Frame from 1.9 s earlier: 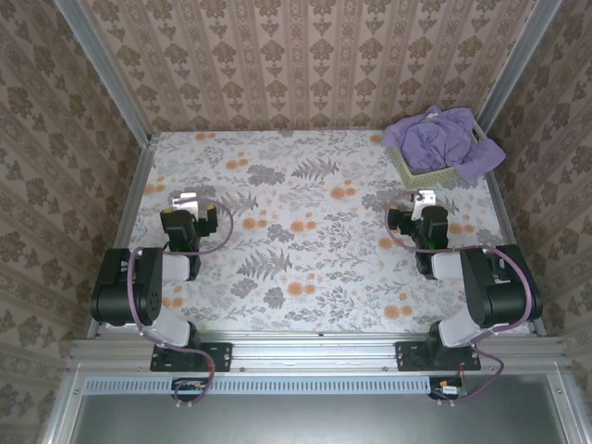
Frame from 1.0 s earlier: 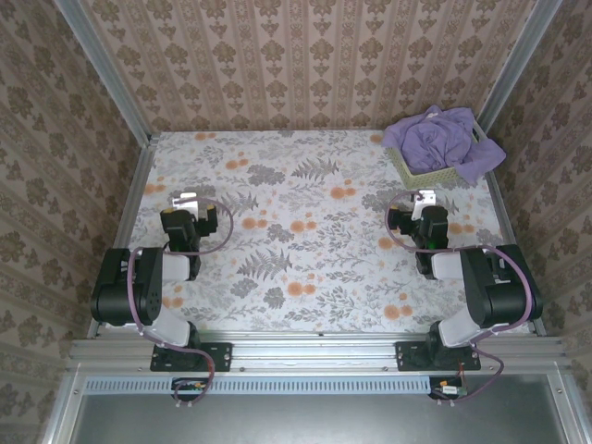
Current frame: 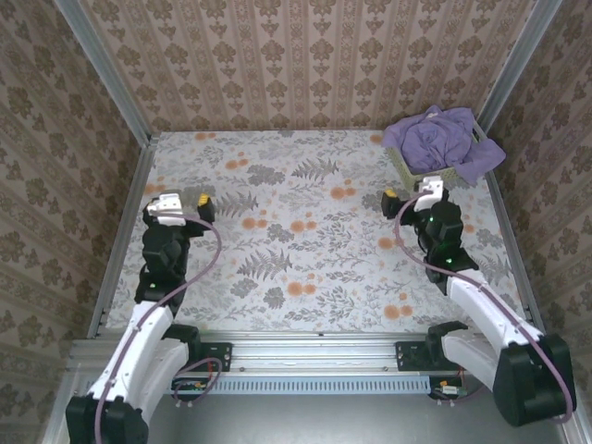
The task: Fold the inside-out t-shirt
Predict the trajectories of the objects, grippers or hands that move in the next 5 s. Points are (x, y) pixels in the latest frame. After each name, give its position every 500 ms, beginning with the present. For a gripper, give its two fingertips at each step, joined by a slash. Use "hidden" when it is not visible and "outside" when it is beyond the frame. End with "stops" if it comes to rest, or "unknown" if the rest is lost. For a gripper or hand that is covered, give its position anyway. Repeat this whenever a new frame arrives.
purple t-shirt: (442, 142) (442, 142) (442, 142) (442, 142) (442, 142) (430, 137) (430, 102) (402, 87) (362, 142) (323, 197) (299, 230)
robot's left gripper: (163, 199)/(201, 196) (157, 227)/(187, 209) (187, 229)/(217, 216) (189, 224)/(218, 211) (188, 222)/(218, 209) (185, 221)/(215, 208) (187, 224)/(216, 212) (187, 228)/(217, 215) (197, 245)/(227, 234) (249, 254)/(276, 253) (273, 250)/(276, 250)
robot's right gripper: (390, 190)/(425, 186) (401, 164)/(435, 173) (419, 134)/(449, 145) (420, 135)/(445, 148) (428, 149)/(431, 151) (423, 126)/(425, 127) (434, 90)/(438, 92) (368, 84)/(372, 85) (308, 210)/(333, 204) (332, 225)/(359, 225) (320, 220)/(328, 220)

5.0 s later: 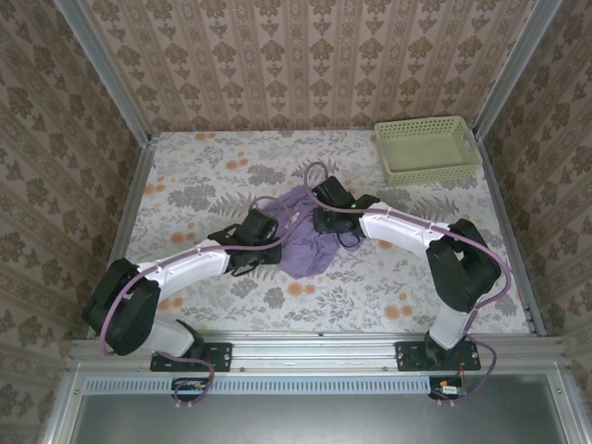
purple t-shirt: (299, 230) (284, 208) (282, 261) (279, 260) (277, 260) (277, 257) (279, 253) (279, 254) (285, 256) (292, 259) (296, 260)
robot's left gripper: (273, 251)/(276, 251) (238, 178)/(238, 178) (237, 259)/(237, 259) (193, 260)/(221, 249) (196, 266)/(217, 254) (208, 261)/(213, 257) (198, 223)/(198, 223) (197, 231)/(197, 231) (183, 204)/(183, 204) (197, 238)/(197, 238) (200, 250)/(200, 250)
robot's right gripper: (320, 221)/(329, 220) (324, 178)/(325, 178) (309, 264)/(320, 257) (323, 250)/(348, 242) (334, 246)/(360, 244) (330, 253)/(334, 253) (342, 233)/(347, 233) (324, 258)/(336, 255) (354, 218)/(355, 218) (353, 271)/(358, 270) (336, 261)/(360, 257)

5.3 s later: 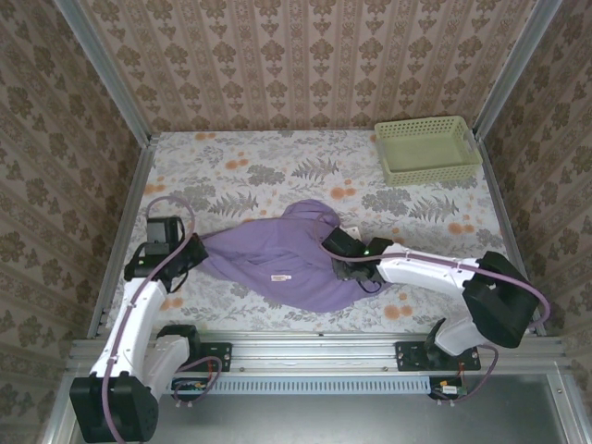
purple t-shirt: (296, 260) (282, 218) (287, 214) (294, 216) (298, 227) (297, 246) (296, 264) (292, 272) (292, 269) (291, 240) (291, 239)
robot's left gripper: (200, 249)/(200, 249) (176, 184)/(176, 184) (168, 172)/(168, 172) (180, 185)/(180, 185) (126, 188)/(126, 188) (171, 134)/(171, 134) (197, 189)/(197, 189) (201, 227)/(201, 227) (197, 218)/(197, 218) (150, 176)/(150, 176) (130, 151)/(130, 151)
robot's right gripper: (342, 265)/(353, 262) (372, 194)/(373, 194) (399, 186)/(400, 186) (388, 193)/(389, 193) (446, 174)/(447, 173) (387, 143)/(388, 143) (356, 234)/(357, 234) (339, 244)/(357, 244) (349, 229)/(350, 228) (400, 165)/(401, 165) (434, 141)/(435, 141)

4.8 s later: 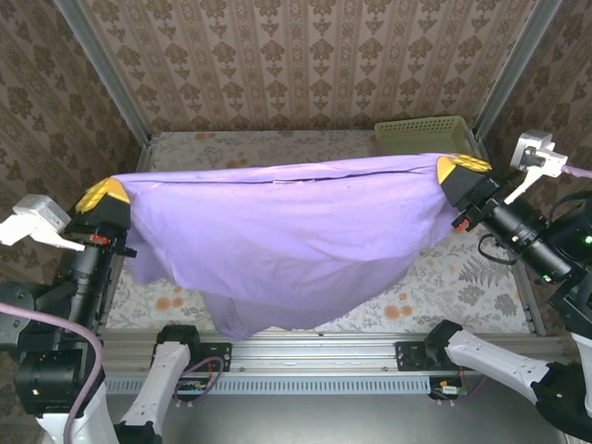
purple t-shirt: (286, 236) (300, 245) (307, 241) (305, 228) stops
robot's left gripper: (114, 177)/(114, 177) (187, 150)/(187, 150) (217, 161)/(217, 161) (221, 140)/(226, 138) (203, 181)/(223, 169) (231, 243)/(257, 240) (280, 293)/(303, 304) (290, 300)/(310, 312) (286, 301)/(305, 317) (290, 293)/(299, 301) (295, 297)/(301, 302)
robot's right gripper: (440, 155)/(441, 155) (386, 133)/(387, 133) (358, 155)/(358, 155) (348, 130)/(357, 132) (336, 159)/(360, 159) (330, 265)/(354, 256) (355, 270)/(384, 270) (363, 266)/(393, 268) (366, 266)/(395, 270) stops

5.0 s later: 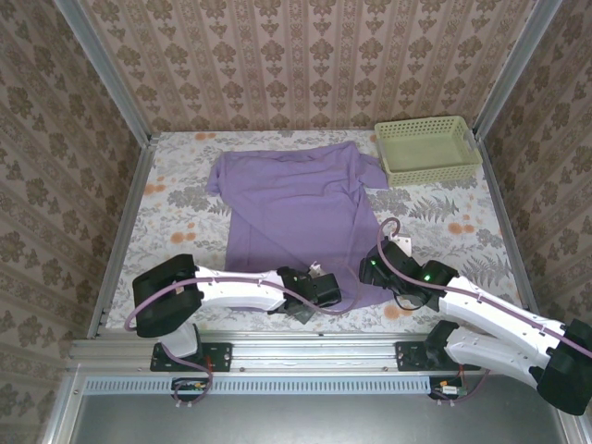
purple t-shirt: (305, 229) (305, 228) (304, 227) (304, 225) (306, 221) (304, 218) (303, 216) (302, 215) (301, 211) (300, 201) (300, 203)
robot's left gripper: (295, 297)/(301, 302) (299, 294)/(300, 295) (296, 271)/(296, 271) (305, 240)/(305, 240) (302, 216)/(302, 216) (285, 205)/(285, 205) (277, 196)/(277, 196) (273, 192)/(273, 192) (276, 178)/(276, 178) (278, 173)/(278, 173) (278, 163)/(278, 163)
robot's right gripper: (368, 267)/(398, 270) (369, 268)/(400, 272) (351, 266)/(378, 270) (298, 287)/(323, 279) (288, 272)/(314, 260) (299, 263)/(324, 248) (302, 270)/(324, 253) (310, 276)/(329, 260) (301, 245)/(321, 232) (299, 204)/(327, 199) (295, 198)/(323, 194)

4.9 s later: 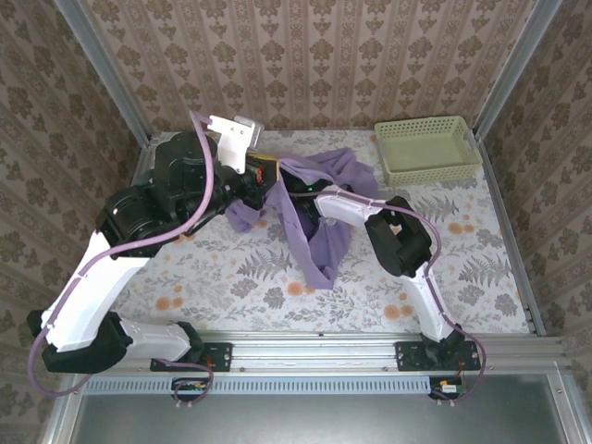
purple t-shirt: (301, 204) (295, 198) (292, 200) (292, 228) (300, 242) (304, 248) (305, 249) (306, 248) (306, 246) (298, 243) (292, 246)
robot's left gripper: (277, 163)/(277, 163) (278, 154)/(278, 154) (248, 131)/(248, 131) (203, 134)/(203, 134) (229, 184)/(235, 183) (263, 221)/(283, 225) (285, 209)/(303, 209) (267, 215)/(291, 217) (286, 241)/(305, 245) (287, 226)/(287, 226) (248, 215)/(248, 215)
robot's right gripper: (296, 198)/(325, 194) (290, 197)/(318, 193) (305, 210)/(312, 208) (310, 249)/(310, 249) (304, 252)/(305, 251) (312, 252)/(313, 252) (307, 257)/(308, 257) (318, 254)/(319, 254) (309, 259)/(319, 256) (321, 254)/(321, 254) (340, 263)/(340, 263)

